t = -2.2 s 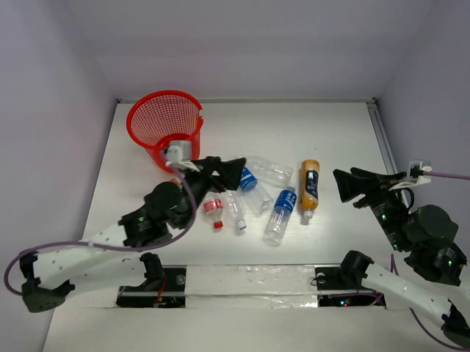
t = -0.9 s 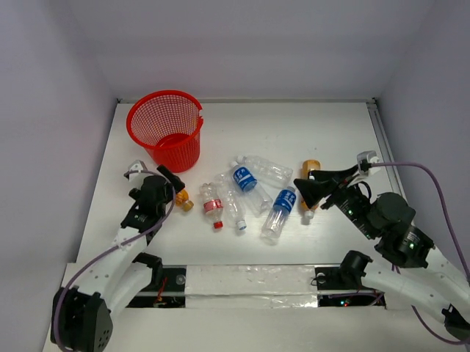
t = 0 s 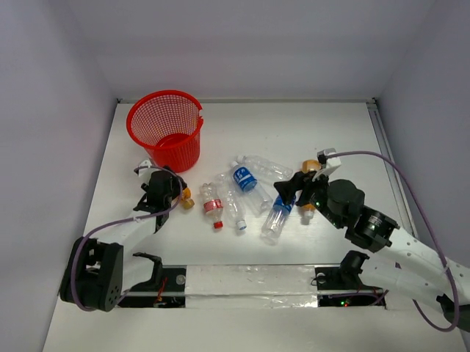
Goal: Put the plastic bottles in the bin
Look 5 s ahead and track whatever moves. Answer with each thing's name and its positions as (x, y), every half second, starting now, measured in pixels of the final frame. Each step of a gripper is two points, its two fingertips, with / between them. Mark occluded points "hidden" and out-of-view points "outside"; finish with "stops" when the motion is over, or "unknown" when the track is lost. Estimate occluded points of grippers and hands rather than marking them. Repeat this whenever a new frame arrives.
small orange bottle: (181, 191) (198, 179) (201, 129) (171, 116) (170, 133) (181, 136) (186, 135) (184, 133) (181, 131) (183, 133) (186, 136)
tall orange bottle with dark label: (309, 188) (310, 188) (307, 188) (307, 189) (312, 163) (249, 116) (195, 98) (170, 121) (169, 138) stops
red-label bottle with red cap: (212, 205) (212, 205) (212, 205) (212, 205) (212, 205) (212, 205) (212, 205) (212, 205) (211, 204) (207, 203) (197, 184)
left gripper: (168, 192)/(186, 184) (185, 177)/(201, 169) (188, 124)/(204, 115) (158, 110)/(176, 103) (125, 104)/(160, 83) (150, 142)/(172, 131) (175, 173)/(194, 177) (191, 184)/(214, 198) (197, 190)/(216, 198) (196, 198)/(211, 195) (186, 180)/(201, 175)
right gripper: (275, 184)/(300, 173) (297, 174)/(316, 175) (297, 173)/(313, 178) (298, 171)/(312, 176) (305, 142)/(316, 139) (242, 95)/(254, 91) (188, 77)/(201, 74) (165, 83)/(184, 85) (188, 108)/(210, 117) (219, 153)/(238, 157) (222, 184)/(242, 182)

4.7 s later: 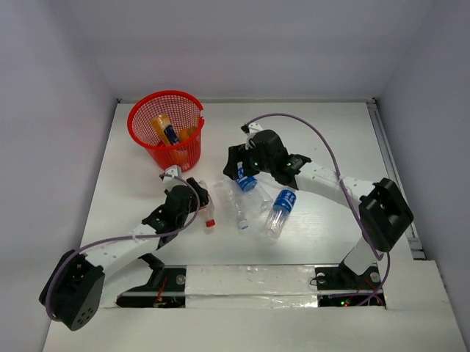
red-label bottle with red cap: (205, 202) (192, 171) (169, 117) hidden (175, 149) stops
slim clear bottle: (233, 201) (233, 201) (235, 202) (232, 205) (232, 204) (220, 187) (179, 115) (181, 106) (176, 121) stops
left gripper: (194, 199)/(208, 194) (180, 167)/(196, 162) (156, 115)/(178, 109) (129, 101)/(167, 98) (119, 103)/(164, 89) (138, 114)/(169, 116) (159, 141)/(162, 163) (174, 150)/(172, 173) (185, 161)/(178, 183) (208, 163)/(215, 185) (229, 164)/(242, 188)
right gripper: (225, 175)/(246, 175) (220, 191)/(239, 188) (217, 196)/(234, 191) (214, 200)/(231, 194) (217, 199)/(231, 194) (206, 180)/(225, 180) (165, 101)/(193, 112) (169, 91)/(191, 103) (170, 94)/(191, 108) (219, 106)/(237, 120) (261, 139)/(278, 145)

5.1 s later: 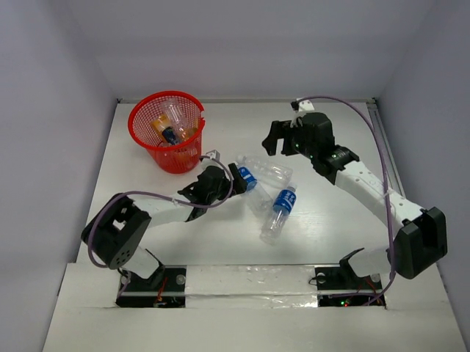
blue-label water bottle: (250, 187) (250, 187) (242, 184) (221, 158) (173, 111) (143, 114) (147, 120) (152, 119) stops
clear bottle with white cap: (266, 170) (266, 170) (265, 171) (265, 171) (264, 167) (250, 146) (231, 128) (203, 88) (179, 101) (172, 119) (171, 119)
left gripper: (232, 164)/(245, 188) (235, 176)/(251, 177) (228, 177)/(245, 170) (205, 153)/(221, 143) (152, 106)/(168, 92) (128, 100)/(146, 95) (133, 104)/(151, 100) (128, 97)/(158, 94) (110, 84)/(151, 65) (132, 84)/(168, 73) (242, 141)/(254, 155)
right gripper: (267, 153)/(285, 154) (261, 157)/(278, 154) (257, 161)/(273, 154) (252, 166)/(268, 157) (249, 161)/(264, 155) (234, 137)/(255, 138) (217, 118)/(238, 120) (195, 74)/(213, 76) (170, 88)/(187, 91) (173, 95)/(189, 116) (274, 90)/(282, 111)

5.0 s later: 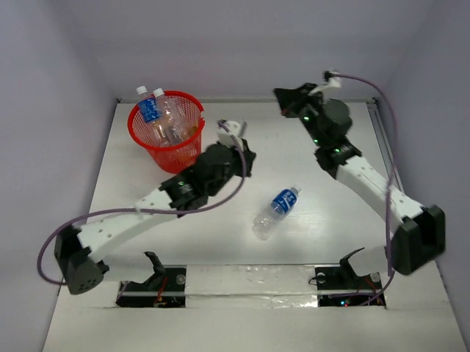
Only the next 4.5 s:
blue-label water bottle: (276, 209) (276, 209) (276, 203) (240, 129) (152, 105) (145, 111) (148, 122) (149, 124) stops
left gripper: (242, 141)/(255, 155) (269, 162)/(302, 185) (277, 178)/(304, 189) (249, 117)/(268, 125) (136, 95)/(157, 84) (125, 103)/(144, 91) (114, 116)/(153, 92) (101, 117)/(143, 91) (98, 122)/(138, 95) (132, 109)/(162, 105)
right gripper: (275, 90)/(283, 111) (304, 111)/(309, 135) (308, 124)/(313, 148) (308, 129)/(314, 154) (305, 136)/(312, 150) (300, 138)/(307, 149) (299, 137)/(306, 148) (298, 138)/(306, 149) (297, 140)/(307, 136) (312, 144)/(333, 135)

